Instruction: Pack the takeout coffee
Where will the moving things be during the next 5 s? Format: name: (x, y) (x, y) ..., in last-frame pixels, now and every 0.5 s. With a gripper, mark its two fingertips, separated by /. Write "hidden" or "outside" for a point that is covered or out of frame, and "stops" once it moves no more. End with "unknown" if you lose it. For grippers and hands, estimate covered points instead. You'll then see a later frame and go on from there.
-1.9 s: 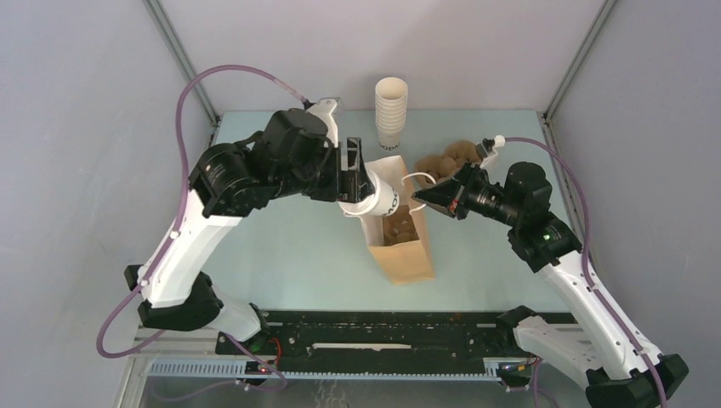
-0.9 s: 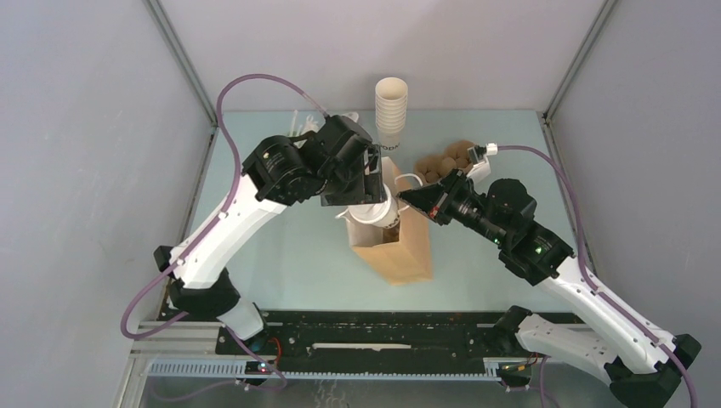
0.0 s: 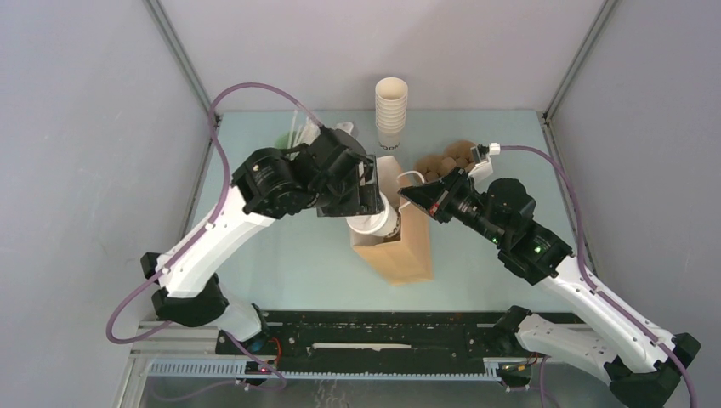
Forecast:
white lidded coffee cup: (374, 219) (380, 226) (403, 224) (419, 226) (419, 231) hidden hidden hidden hidden hidden hidden
brown paper bag: (393, 223) (397, 224) (410, 227) (418, 229) (418, 228) (417, 225) (418, 224) (414, 222) stops
brown pulp cup carrier: (394, 233) (398, 234) (410, 236) hidden hidden hidden hidden hidden hidden hidden hidden
robot's left gripper: (349, 208)/(380, 206) (356, 219)/(387, 218) (378, 215)/(408, 214) (406, 216)/(436, 218) (402, 228)/(432, 232) (399, 235)/(429, 239) (401, 241)/(429, 245) (395, 237)/(424, 241) stops
robot's right gripper: (400, 191)/(400, 191) (400, 191)/(400, 191) (432, 188)/(432, 188) (454, 202)/(454, 202) (451, 209)/(451, 209) (453, 212)/(453, 212) stops

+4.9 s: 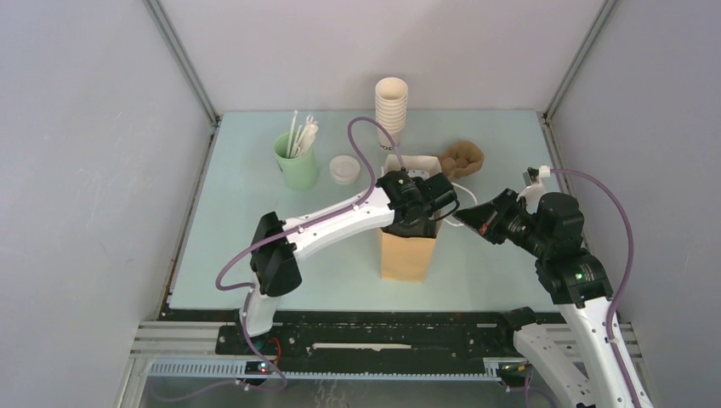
white lidded coffee cup: hidden hidden (403, 225) (401, 224) (399, 221) hidden hidden hidden hidden hidden (399, 207)
brown paper bag: (410, 220) (408, 214) (405, 209) (403, 205) stops
robot's left gripper: (391, 238)/(418, 241) (386, 234)/(414, 237) (385, 225)/(413, 226) (384, 221)/(412, 222) (382, 218)/(410, 219) (385, 220)/(412, 222) (385, 223)/(412, 226) (386, 227)/(413, 233) (385, 222)/(412, 227) (386, 221)/(412, 226) (384, 216)/(411, 221)

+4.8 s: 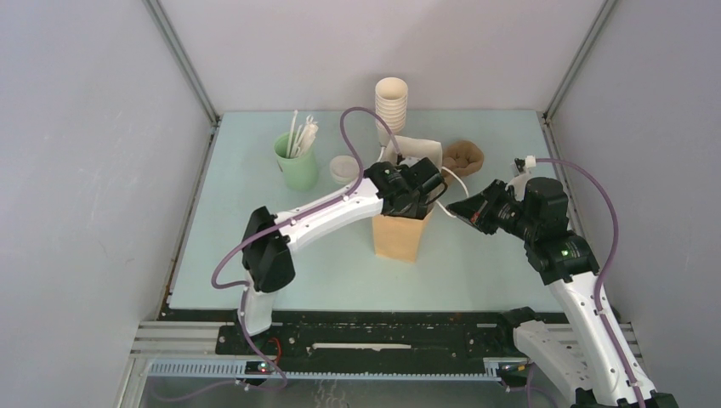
white lidded coffee cup: hidden (398, 207) (392, 202) (386, 195) (392, 198) (396, 208) (410, 212) (428, 212) (425, 208) (405, 200) (374, 209)
brown paper bag: (406, 201) (401, 204) (393, 206) (381, 204) (388, 205) (396, 219) (421, 223) (441, 225) (443, 230) (436, 235) (417, 237)
brown pulp cup carrier: hidden hidden (387, 216) (371, 213) (384, 218) hidden hidden (445, 238) hidden hidden hidden
robot's left gripper: (386, 220)/(412, 225) (385, 203)/(414, 207) (374, 188)/(406, 191) (366, 184)/(397, 188) (376, 187)/(407, 191) (382, 191)/(410, 193) (397, 210)/(422, 208) (407, 208)/(427, 198) (397, 204)/(421, 195) (379, 192)/(405, 190) (339, 199)/(365, 198)
robot's right gripper: (448, 207)/(448, 207) (447, 206)/(447, 206) (444, 206)/(444, 206) (425, 190)/(425, 190) (413, 186)/(413, 186) (428, 182)/(428, 182) (421, 180)/(421, 180) (430, 191)/(430, 191) (421, 194)/(421, 194) (429, 199)/(429, 199) (403, 200)/(403, 200)

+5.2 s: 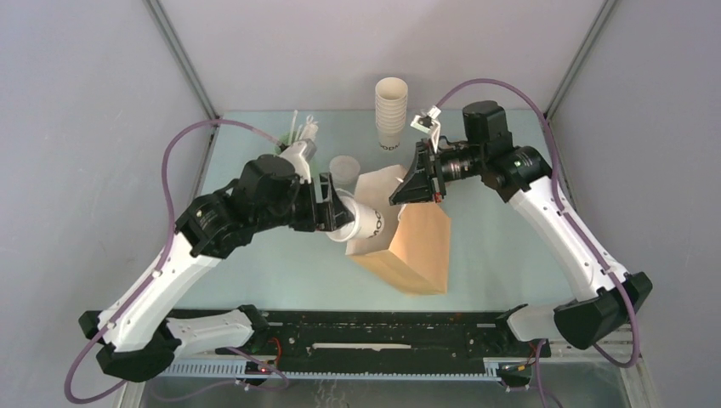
white lidded coffee cup: (355, 220) (359, 234) (362, 246) (354, 245) (352, 244) (353, 244) (356, 243) (361, 242) (368, 238) (374, 230) (382, 225)
brown paper bag: (403, 234) (395, 225) (383, 234) (376, 235) (374, 235) (373, 235) (373, 235) (374, 234) (381, 231) (386, 227) (396, 221)
robot's left gripper: (326, 216)/(351, 217) (339, 235)/(362, 238) (340, 238)/(362, 241) (335, 238)/(357, 236) (337, 239)/(356, 227) (340, 247)/(357, 230) (347, 249)/(360, 228) (358, 248)/(368, 225) (368, 248)/(377, 225) (371, 239)/(377, 215) (380, 233)/(388, 208)
robot's right gripper: (390, 200)/(390, 200) (352, 178)/(352, 178) (377, 232)/(377, 232) (356, 229)/(356, 229) (358, 230)/(358, 230) (363, 221)/(363, 221) (364, 219)/(364, 219) (369, 216)/(369, 216) (373, 209)/(373, 209) (382, 206)/(382, 206) (401, 198)/(401, 198)

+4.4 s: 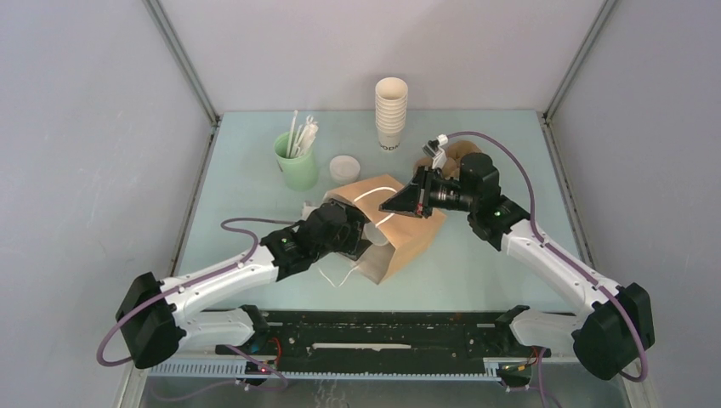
white lidded coffee cup: (373, 231) (381, 226) (388, 221) (392, 205) (393, 197) (389, 200) (384, 207) (380, 214) (380, 222) (381, 229) (383, 232)
brown paper bag: (384, 228) (395, 222) (405, 215) (411, 209) (412, 207) (409, 209) (402, 211) (396, 214) (392, 220) stops
robot's left gripper: (371, 239)/(377, 215) (379, 235)/(387, 211) (384, 228)/(394, 204) (375, 216)/(388, 192) (380, 208)/(395, 185) (380, 206)/(395, 183) (377, 209)/(392, 186) (362, 224)/(377, 202) (369, 228)/(383, 206) (372, 238)/(386, 216) (372, 241)/(387, 220)
robot's right gripper: (381, 206)/(381, 206) (400, 198)/(400, 198) (409, 196)/(409, 196) (421, 187)/(421, 187) (419, 185)/(438, 184) (410, 202)/(422, 192) (415, 197)/(415, 197) (390, 200)/(390, 200) (386, 206)/(386, 206) (386, 204)/(386, 204) (382, 211)/(382, 211)

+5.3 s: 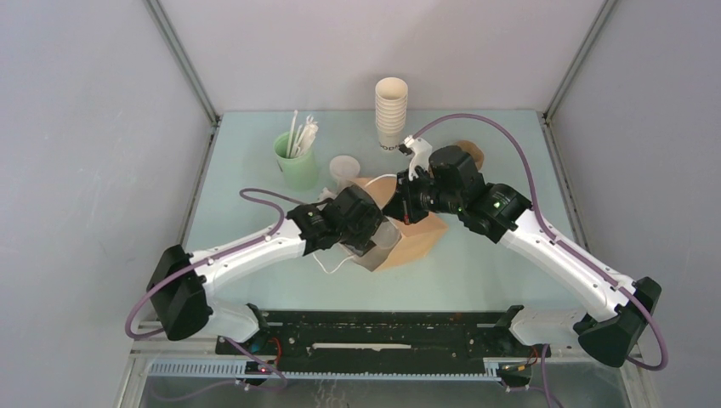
white lidded coffee cup: (384, 233) (385, 233) (386, 233) (388, 231) (390, 230) (368, 234) (343, 238) (318, 243) (324, 246) stops
brown paper bag: (392, 223) (393, 224) (394, 223) (401, 219) (399, 219) (405, 210) (411, 199) (417, 189) (422, 188) stops
robot's left gripper: (375, 242)/(389, 220) (378, 242)/(390, 219) (379, 242)/(392, 219) (385, 243)/(397, 220) (382, 239)/(395, 217) (359, 219)/(375, 196) (308, 180)/(324, 163) (291, 234)/(319, 228) (309, 238)/(336, 237) (307, 237)/(339, 237) (281, 237)/(317, 236)
robot's right gripper: (383, 212)/(383, 212) (384, 213)/(384, 213) (385, 213)/(385, 213) (389, 211)/(389, 211) (390, 211)/(390, 211) (399, 202)/(399, 202) (428, 185)/(428, 185) (450, 183)/(460, 184) (451, 194)/(476, 194) (401, 250)/(432, 231) (360, 255)/(393, 234)

